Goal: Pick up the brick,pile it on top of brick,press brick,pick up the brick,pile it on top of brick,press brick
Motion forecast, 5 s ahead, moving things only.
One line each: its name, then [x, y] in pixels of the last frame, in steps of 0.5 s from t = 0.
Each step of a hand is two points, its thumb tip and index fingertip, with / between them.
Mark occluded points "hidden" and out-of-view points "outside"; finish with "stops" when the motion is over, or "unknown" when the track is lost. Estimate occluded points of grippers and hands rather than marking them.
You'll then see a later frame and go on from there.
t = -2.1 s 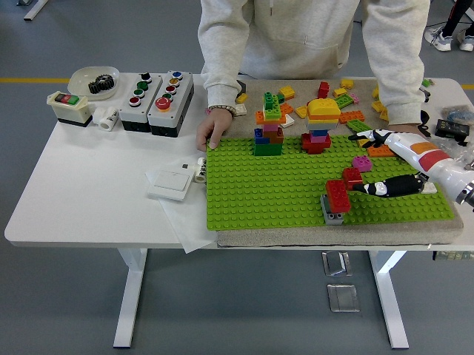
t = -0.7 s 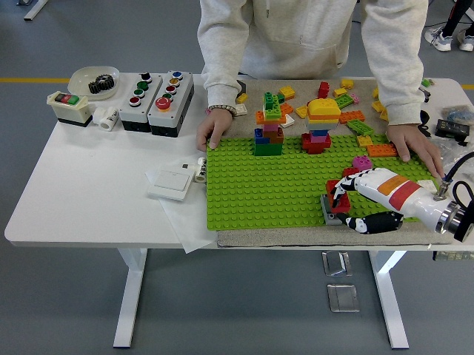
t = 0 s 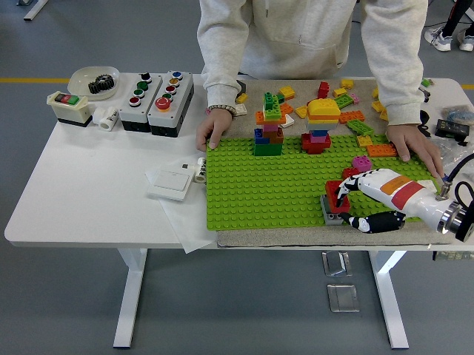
pink square brick: [362, 163] [362, 163] [362, 163] [362, 163] [362, 163] hidden [366, 168] [370, 179] stops
small red brick: [353, 178] [353, 178] [353, 178] [353, 178] [352, 177] [341, 167] [338, 167] stops
white and black robot hand: [340, 214]/[337, 206] [338, 215]/[335, 207] [337, 213]/[334, 205] [338, 215]/[335, 206] [338, 216]/[335, 208] [338, 216]/[335, 207] [338, 212]/[335, 202] [356, 191]/[354, 181] [381, 190]/[375, 154] [372, 195]/[364, 156] [368, 195]/[362, 168]
human hand on the right: [406, 160]/[436, 177] [406, 160]/[436, 177] [402, 151]/[433, 172] [357, 158]/[377, 174] [348, 165]/[361, 178] [344, 157]/[351, 173] [358, 159]/[370, 168] [377, 151]/[399, 155] [391, 140]/[410, 148] [406, 143]/[426, 154] [407, 143]/[425, 156]

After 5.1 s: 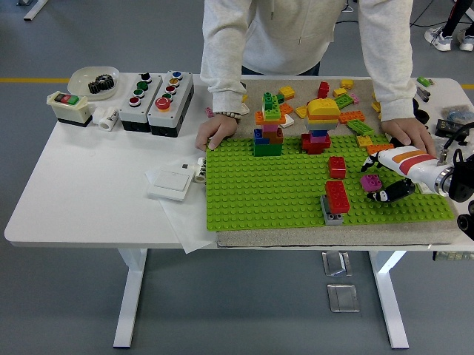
pink square brick: [371, 182] [372, 183] [371, 182] [373, 180] [371, 160] [350, 180] [344, 188] [342, 191] stops
white and black robot hand: [367, 195]/[362, 171] [369, 194]/[367, 174] [367, 189]/[368, 174] [367, 186]/[370, 172] [367, 169]/[368, 152] [349, 189]/[346, 172] [343, 197]/[339, 178] [338, 200]/[337, 181] stops

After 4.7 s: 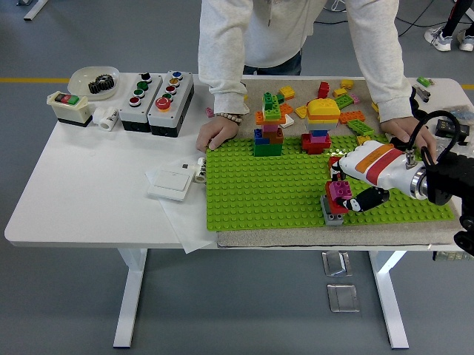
white and black robot hand: [336, 200]/[335, 181] [338, 199]/[335, 180] [338, 201]/[334, 181] [336, 202]/[328, 177] [337, 197]/[326, 166] [341, 194]/[337, 169] [342, 203]/[342, 185] [340, 213]/[339, 193] [340, 214]/[338, 194] stops

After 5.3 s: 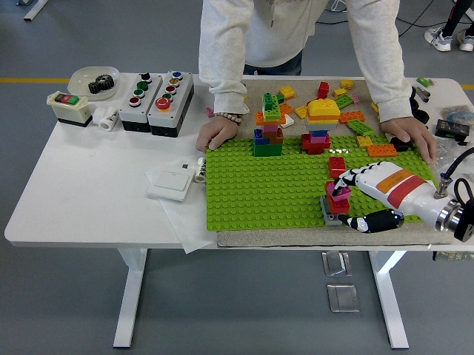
white and black robot hand: [338, 217]/[333, 195] [340, 215]/[334, 194] [344, 213]/[337, 192] [344, 215]/[336, 195] [345, 216]/[336, 195] [346, 219]/[337, 198] [346, 217]/[338, 196] [347, 212]/[338, 190] [351, 212]/[343, 191] stops
human hand on the left: [212, 149]/[202, 151] [212, 149]/[202, 151] [212, 149]/[202, 151] [212, 149]/[202, 151] [212, 149]/[202, 151] [212, 149]/[202, 151] [212, 148]/[202, 151] [212, 148]/[202, 152] [195, 40]/[205, 54] [77, 9]/[92, 14] outside
human hand on the right: [407, 141]/[429, 163] [407, 141]/[429, 163] [407, 141]/[429, 163] [407, 141]/[429, 163] [407, 141]/[429, 163] [407, 141]/[429, 163] [408, 141]/[429, 163] [408, 141]/[429, 163] [413, 120]/[428, 135] [340, 62]/[323, 80] [190, 42]/[198, 50]

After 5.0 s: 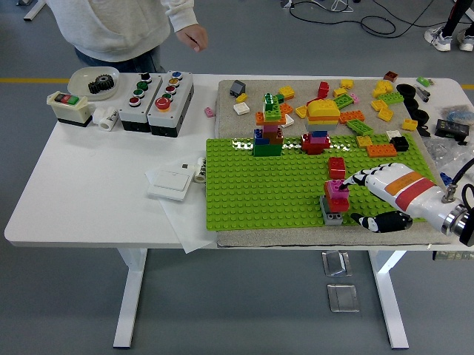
white and black robot hand: [351, 215]/[340, 189] [350, 220]/[339, 190] [350, 221]/[340, 192] [350, 215]/[340, 187] [343, 214]/[333, 185] [337, 223]/[327, 196] [336, 235]/[328, 211] [340, 236]/[331, 214] [341, 234]/[334, 213] [342, 229]/[334, 209] [342, 222]/[335, 202]
human hand on the right: [190, 42]/[198, 50] [21, 45]/[30, 54] outside outside outside outside outside outside outside outside outside

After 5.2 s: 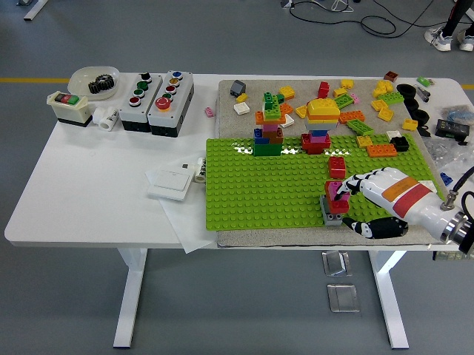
white and black robot hand: [342, 220]/[335, 199] [342, 223]/[334, 202] [342, 219]/[334, 198] [357, 181]/[357, 155] [376, 136]/[387, 102] [452, 118]/[419, 93] [464, 127]/[429, 106] [465, 129]/[430, 108] [463, 135]/[430, 115] [461, 140]/[428, 122] [466, 138]/[434, 117]

